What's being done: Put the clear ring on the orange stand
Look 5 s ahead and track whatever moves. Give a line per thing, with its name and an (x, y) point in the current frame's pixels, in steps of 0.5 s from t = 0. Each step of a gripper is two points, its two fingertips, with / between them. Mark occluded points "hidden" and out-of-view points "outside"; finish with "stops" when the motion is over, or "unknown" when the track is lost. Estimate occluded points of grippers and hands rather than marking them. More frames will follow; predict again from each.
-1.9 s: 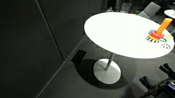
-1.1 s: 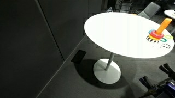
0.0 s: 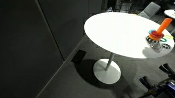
clear ring: (157, 47) (157, 47) (157, 47) (157, 47) (157, 47) (157, 47) (156, 47) (156, 46) (155, 46) (155, 45) (155, 44)
gripper: outside outside outside/(171, 29) outside/(169, 33) (174, 36)/(162, 37) (167, 39)/(156, 40) (161, 42)/(150, 44) (158, 44)/(147, 46) (157, 45)/(147, 47) (154, 46)/(148, 46) (153, 43)/(150, 43)

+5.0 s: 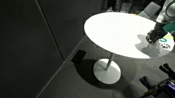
clear ring: (155, 44) (159, 37) (163, 29) (167, 21) (169, 15) (171, 14) (171, 14) (170, 16) (169, 18) (163, 25) (158, 31)
gripper: (153, 43)/(150, 43) (156, 37)/(153, 37) (159, 29)/(156, 29) (163, 21)/(159, 21) (166, 16)/(162, 16) (169, 14)/(164, 14) (170, 15)/(165, 15) (167, 16)/(163, 17) (167, 18)/(163, 18) (169, 18)/(164, 18) (174, 17)/(161, 17)

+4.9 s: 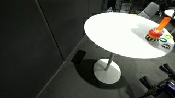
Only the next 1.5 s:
gripper: (173, 17)/(161, 18) outside/(160, 17) outside/(162, 18) outside/(164, 19)

